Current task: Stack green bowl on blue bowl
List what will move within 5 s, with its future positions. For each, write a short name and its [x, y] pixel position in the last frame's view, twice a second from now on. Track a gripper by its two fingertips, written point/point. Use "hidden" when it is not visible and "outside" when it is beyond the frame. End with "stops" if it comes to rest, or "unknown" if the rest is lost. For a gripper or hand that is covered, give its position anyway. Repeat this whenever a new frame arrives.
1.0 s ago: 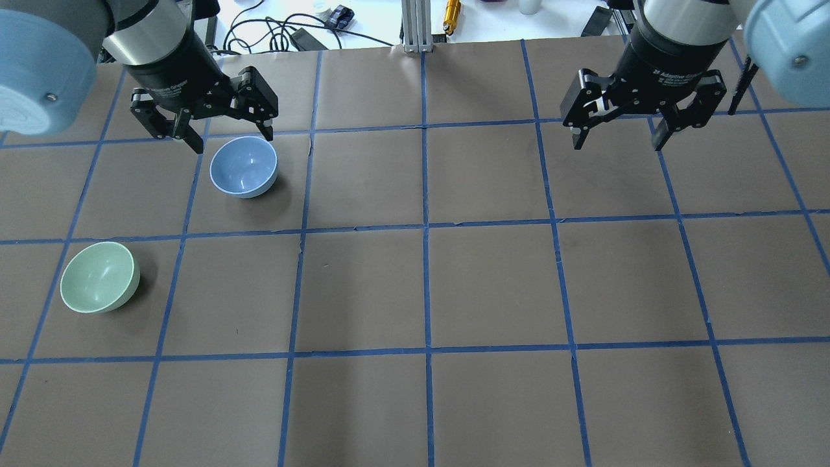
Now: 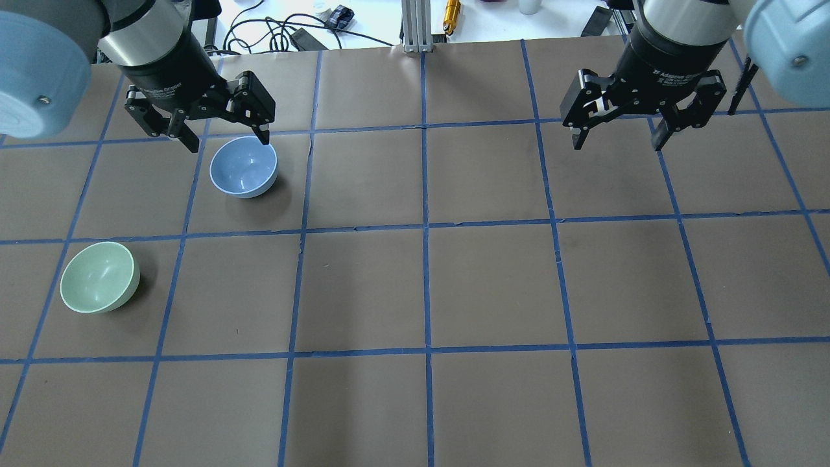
green bowl: [100, 278] [100, 278] [100, 278] [100, 278] [100, 278] [100, 278] [100, 276] [101, 271] [121, 222] [194, 172] [228, 160]
robot's left gripper: [201, 148]/[265, 141] [200, 149]/[264, 142] [170, 151]/[233, 143] [71, 185]/[128, 178] [3, 228]/[55, 226] [17, 268]/[63, 268] [50, 277]/[80, 277] [70, 280]/[72, 280] [89, 222]/[90, 222] [171, 174]/[172, 173] [200, 166]/[201, 166]

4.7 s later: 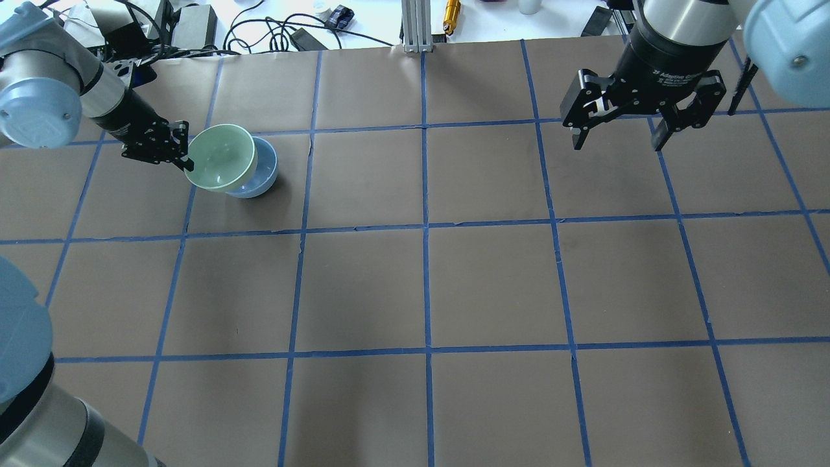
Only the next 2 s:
green bowl: [222, 158] [231, 160] [240, 162] stops
robot's left gripper: [188, 169]/[190, 168] [201, 167]/[203, 166] [195, 168]/[211, 163] [178, 144]/[225, 134] [187, 137]/[249, 131]

